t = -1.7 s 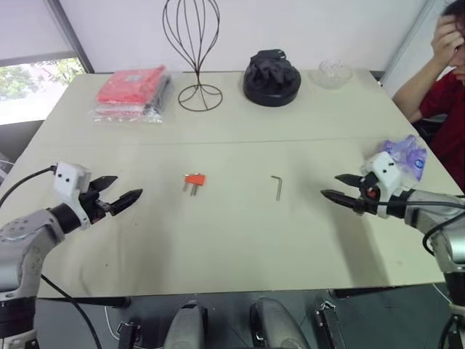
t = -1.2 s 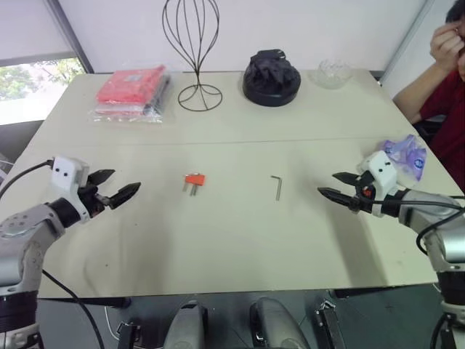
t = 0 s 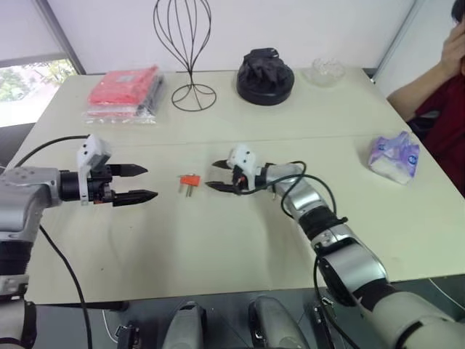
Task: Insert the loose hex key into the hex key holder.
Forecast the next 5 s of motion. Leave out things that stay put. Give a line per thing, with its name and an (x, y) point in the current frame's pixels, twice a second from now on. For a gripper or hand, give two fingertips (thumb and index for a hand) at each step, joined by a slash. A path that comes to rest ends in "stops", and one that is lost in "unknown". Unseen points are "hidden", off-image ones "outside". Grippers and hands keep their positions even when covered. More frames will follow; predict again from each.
orange hex key holder: (189, 182) (187, 183) (185, 184) (182, 185) (183, 185) (184, 185) (184, 184) (184, 184) (182, 184) (186, 168) (204, 120)
left gripper: (147, 171)/(158, 193) (141, 178)/(155, 199) (136, 185)/(153, 205) (137, 186)/(155, 206) (138, 187)/(157, 206) (138, 190)/(158, 209) (139, 190)/(160, 209) (140, 191)/(161, 210) (141, 197)/(161, 216) (139, 180)/(159, 198) (162, 128)/(176, 145)
right gripper: (211, 164)/(205, 183) (199, 170)/(192, 192) (188, 176)/(181, 200) (192, 172)/(184, 196) (196, 169)/(188, 191) (191, 174)/(183, 192) (195, 172)/(187, 189) (197, 171)/(189, 187) (192, 177)/(185, 188) (193, 161)/(191, 172) (209, 106)/(215, 122)
person's hand: (464, 35)/(464, 20) (464, 37)/(464, 20) (460, 34)/(464, 23) (452, 21)/(464, 29) (460, 26)/(464, 25) (463, 40)/(464, 27) (462, 40)/(464, 26) (462, 39)/(464, 25) (458, 43)/(460, 34) (451, 81)/(455, 92) (463, 129)/(464, 143)

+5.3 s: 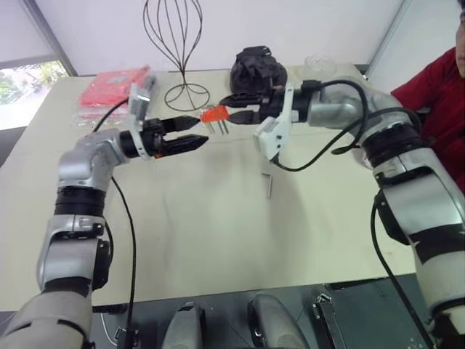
orange hex key holder: (214, 117) (216, 105) (213, 111) (211, 113) (208, 122) (197, 164) (202, 181) (206, 185) (212, 159) (219, 133) (229, 127)
silver hex key: (270, 184) (270, 184) (270, 184) (270, 184) (270, 184) (275, 185) (278, 186) (278, 190) (261, 125) (244, 60) (232, 79)
left gripper: (201, 120)/(209, 137) (216, 106)/(226, 121) (223, 106)/(231, 112) (225, 106)/(232, 110) (222, 116)/(229, 120) (211, 161)/(216, 165) (217, 176)/(221, 180) (219, 180)/(224, 184) (226, 155)/(231, 159) (233, 131)/(238, 135) (244, 124)/(250, 127)
right gripper: (219, 102)/(226, 118) (224, 89)/(227, 108) (220, 97)/(226, 116) (219, 98)/(226, 126) (229, 108)/(232, 145) (279, 151)/(256, 181) (271, 164)/(259, 190) (276, 182)/(276, 193) (261, 116)/(259, 123) (246, 49)/(243, 54) (233, 67)/(230, 71)

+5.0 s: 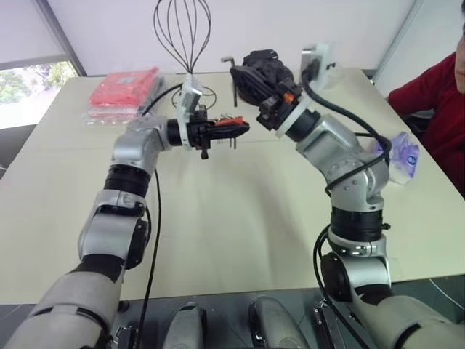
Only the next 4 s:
orange hex key holder: (229, 127) (227, 121) (226, 123) (228, 124) (228, 125) (226, 124) (224, 119) (207, 167) (196, 196)
silver hex key: (232, 79) (235, 83) (237, 89) (235, 92) (235, 97) (237, 101) (231, 108) (214, 164) (203, 197)
left gripper: (244, 124)/(250, 127) (243, 118)/(248, 121) (241, 119)/(247, 123) (243, 120)/(249, 124) (243, 121)/(249, 125) (241, 120)/(247, 123) (239, 114)/(245, 117) (220, 164)/(225, 166) (208, 195)/(212, 196)
right gripper: (233, 67)/(230, 71) (235, 70)/(232, 73) (237, 75)/(234, 79) (235, 77)/(231, 81) (235, 81)/(232, 84) (239, 84)/(235, 89) (255, 97)/(237, 105) (264, 118)/(243, 134) (265, 131)/(243, 151)

